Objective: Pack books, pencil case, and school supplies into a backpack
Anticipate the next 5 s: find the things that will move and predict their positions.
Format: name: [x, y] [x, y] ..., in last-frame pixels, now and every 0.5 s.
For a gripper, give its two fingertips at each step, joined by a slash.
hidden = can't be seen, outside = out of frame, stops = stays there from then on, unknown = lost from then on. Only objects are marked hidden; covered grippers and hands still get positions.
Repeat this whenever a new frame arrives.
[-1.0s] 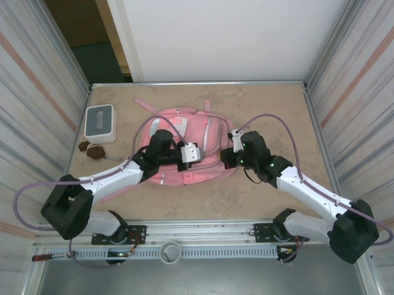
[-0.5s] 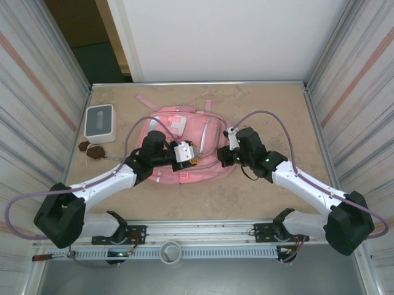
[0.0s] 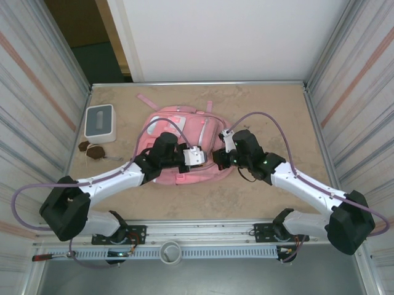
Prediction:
pink backpack: [186, 146] [183, 146] [183, 146] [183, 146] [183, 146] [184, 147] [188, 150] [188, 150] [188, 150] [188, 152] [188, 155]
robot's left gripper: [205, 152]/[206, 159] [197, 154]/[198, 157] [192, 154]/[192, 156] [197, 146]/[201, 159] [201, 150]/[205, 159] [192, 153]/[193, 154] [191, 158]/[191, 160] [193, 157]/[193, 161] [200, 145]/[206, 160] [208, 154]/[209, 157] [203, 161]/[203, 163]
robot's right gripper: [212, 153]/[212, 153] [215, 148]/[215, 148] [215, 142]/[215, 142] [213, 143]/[213, 143] [212, 146]/[212, 146] [222, 143]/[222, 143] [224, 142]/[224, 142] [224, 142]/[224, 142] [223, 141]/[223, 141] [222, 145]/[222, 145] [219, 150]/[219, 150]

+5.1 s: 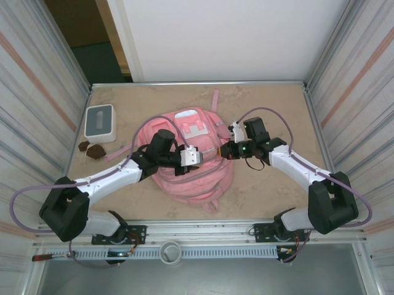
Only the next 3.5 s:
robot's left gripper: [203, 161]/[204, 163] [205, 162]/[205, 163] [203, 140]/[206, 158] [130, 128]/[152, 135] [119, 138]/[140, 139] [121, 136]/[142, 138] stops
robot's right gripper: [220, 151]/[220, 151] [232, 143]/[239, 143] [259, 134]/[278, 137] [277, 141]/[300, 148] [277, 137]/[298, 144] [271, 131]/[291, 136] [267, 134]/[288, 138] [267, 134]/[288, 138]

